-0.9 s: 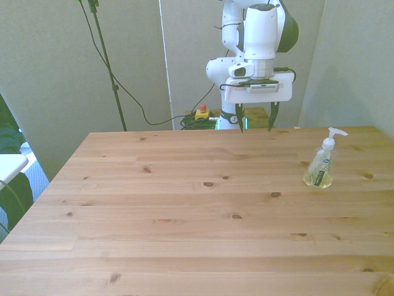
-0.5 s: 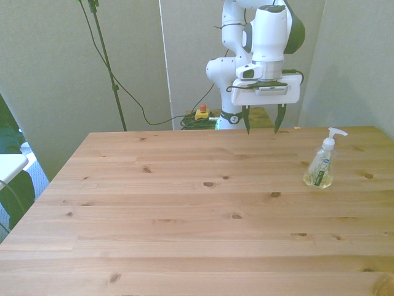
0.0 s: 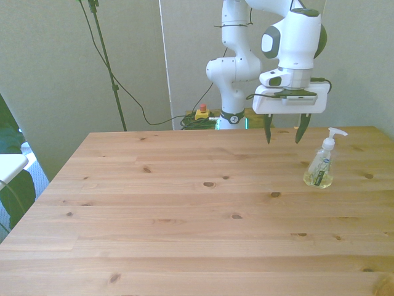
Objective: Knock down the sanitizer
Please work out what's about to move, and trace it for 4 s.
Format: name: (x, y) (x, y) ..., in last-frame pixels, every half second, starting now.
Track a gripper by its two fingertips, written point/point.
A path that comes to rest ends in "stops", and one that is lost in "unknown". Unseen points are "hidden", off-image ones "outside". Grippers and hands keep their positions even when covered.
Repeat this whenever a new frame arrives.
clear sanitizer pump bottle: (322, 163) (322, 163) (322, 163) (319, 172) (308, 205) stops
robot gripper: (269, 144)/(297, 144) (291, 151)/(308, 151) (311, 158)/(316, 158) (322, 166)/(324, 166) (321, 175)/(323, 175) (311, 179)/(318, 179) (302, 183)/(313, 184) (293, 174)/(315, 175) (287, 163)/(318, 164)

